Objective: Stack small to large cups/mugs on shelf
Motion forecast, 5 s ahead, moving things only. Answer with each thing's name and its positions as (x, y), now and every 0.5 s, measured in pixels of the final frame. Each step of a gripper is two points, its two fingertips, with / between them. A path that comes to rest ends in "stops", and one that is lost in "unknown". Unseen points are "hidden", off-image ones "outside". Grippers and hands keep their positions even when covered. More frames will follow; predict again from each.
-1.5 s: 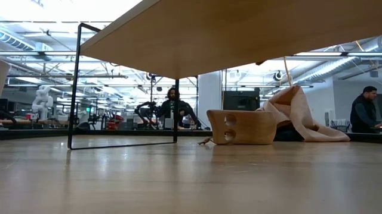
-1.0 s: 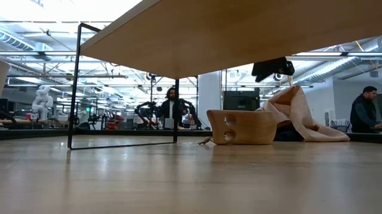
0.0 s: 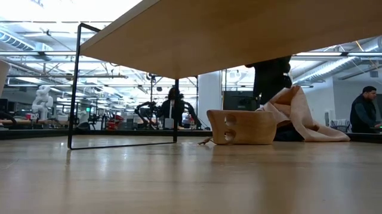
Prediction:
wooden cup with leather cord: (244, 127) (243, 127) (242, 127) (241, 127) (240, 127) (245, 121) (247, 101) (251, 71) (259, 52) hidden hidden
right gripper: (254, 100)/(262, 109) (256, 110)/(266, 117) (258, 120)/(269, 126) (258, 121)/(269, 126) (259, 121)/(268, 125) (263, 118)/(270, 123) (263, 101)/(270, 106) (268, 69)/(274, 74) (276, 49)/(282, 53) outside outside

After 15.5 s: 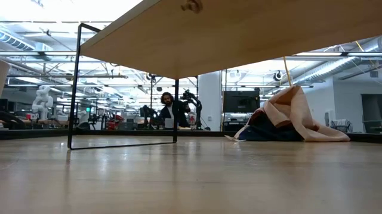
white cup: (2, 78) (2, 78) (2, 78) (3, 79) (3, 84) (6, 96) (5, 91) (3, 77) (5, 73) (10, 66) (18, 47)
left gripper: outside outside outside outside (5, 68)/(0, 68) (6, 71)/(0, 71) (5, 71)/(0, 71) (2, 66)/(0, 66) (3, 54)/(0, 52) (6, 36)/(1, 32) (12, 12)/(6, 3)

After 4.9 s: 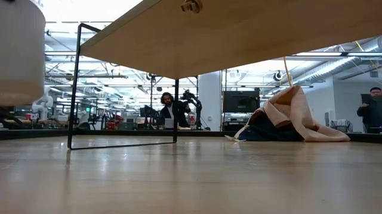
white cup: (17, 52) (22, 29) hidden hidden hidden hidden (138, 1) (132, 4) stops

